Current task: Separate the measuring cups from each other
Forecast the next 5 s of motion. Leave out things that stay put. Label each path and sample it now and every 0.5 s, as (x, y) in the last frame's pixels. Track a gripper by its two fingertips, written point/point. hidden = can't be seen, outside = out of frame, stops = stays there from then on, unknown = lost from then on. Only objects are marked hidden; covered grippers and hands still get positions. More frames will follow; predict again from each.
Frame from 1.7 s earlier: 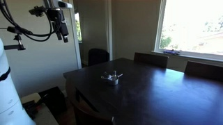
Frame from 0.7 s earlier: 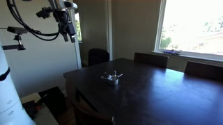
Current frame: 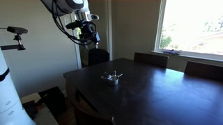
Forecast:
gripper: (97, 48)/(88, 49) (103, 54)/(94, 54) (104, 55)/(94, 55) (113, 60)/(102, 60) (117, 66)/(106, 66) (116, 67)/(105, 67) (117, 71)/(107, 71) (117, 73)/(109, 73) (118, 72)/(112, 72) (119, 72)/(109, 72) (118, 73)/(110, 73)

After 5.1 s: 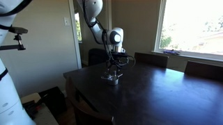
smallest metal measuring cup: (114, 78) (114, 78) (114, 78) (112, 78) (113, 78) (114, 78) (114, 76) (116, 73) (120, 74) (122, 79) (123, 84)
gripper: (117, 74)/(110, 73) (117, 73)/(108, 72) (117, 73)/(109, 73) (116, 74)/(111, 73) (115, 73)/(112, 73) (115, 73)/(113, 73) (115, 70)/(113, 70) (116, 67)/(114, 67) (122, 67)/(119, 67) (127, 74)/(123, 74) (128, 82)/(125, 82)

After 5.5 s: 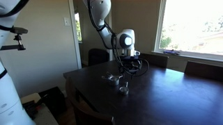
small metal measuring cup: (112, 80) (112, 80) (112, 80) (112, 80) (112, 80) (112, 80) (112, 80) (112, 79) (112, 77) (111, 75) (111, 71)
gripper: (132, 79)/(124, 78) (129, 74)/(118, 72) (120, 72)/(110, 69) (118, 73)/(109, 69) (112, 75)/(106, 70) (109, 80)/(105, 74) (107, 84)/(105, 79) (106, 83)/(105, 81) (106, 81)/(106, 81) (107, 78)/(106, 77) (106, 73)/(106, 73)

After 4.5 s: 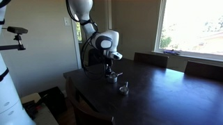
small metal measuring cup: (111, 75) (111, 71) (113, 68) (117, 72) (116, 81) (117, 85) (120, 84) (121, 84) (118, 88) (117, 88) (117, 87)
gripper: (107, 78)/(106, 77) (106, 74)/(106, 73) (109, 70)/(108, 70) (111, 74)/(111, 74) (109, 83)/(108, 82) (112, 89)/(112, 89) (116, 89)/(116, 89) (118, 87)/(117, 87) (118, 86)/(114, 86) (121, 82)/(113, 83) (118, 75)/(110, 73)

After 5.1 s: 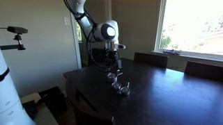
medium metal measuring cup: (112, 77) (112, 77) (112, 77) (112, 77) (112, 77) (112, 77) (112, 77) (113, 76) (114, 74) (112, 73) (111, 70)
gripper: (117, 75)/(110, 72) (113, 71)/(107, 67) (112, 71)/(107, 67) (108, 73)/(106, 68) (107, 73)/(109, 68) (106, 74)/(110, 69) (107, 75)/(110, 70) (108, 74)/(109, 72) (108, 74)/(109, 73) (106, 74)/(107, 72) (105, 70)/(105, 68)

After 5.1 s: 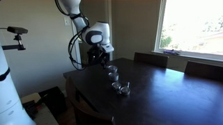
medium metal measuring cup: (111, 69) (117, 69) (120, 75) (121, 79) stops
gripper: (105, 69)/(106, 67) (111, 69)/(112, 67) (113, 74)/(114, 72) (115, 79)/(116, 77) (114, 79)/(115, 74) (109, 77)/(108, 71) (110, 77)/(111, 71) (110, 79)/(111, 73) (112, 79)/(113, 74) (114, 81)/(115, 76) (113, 83)/(115, 78)

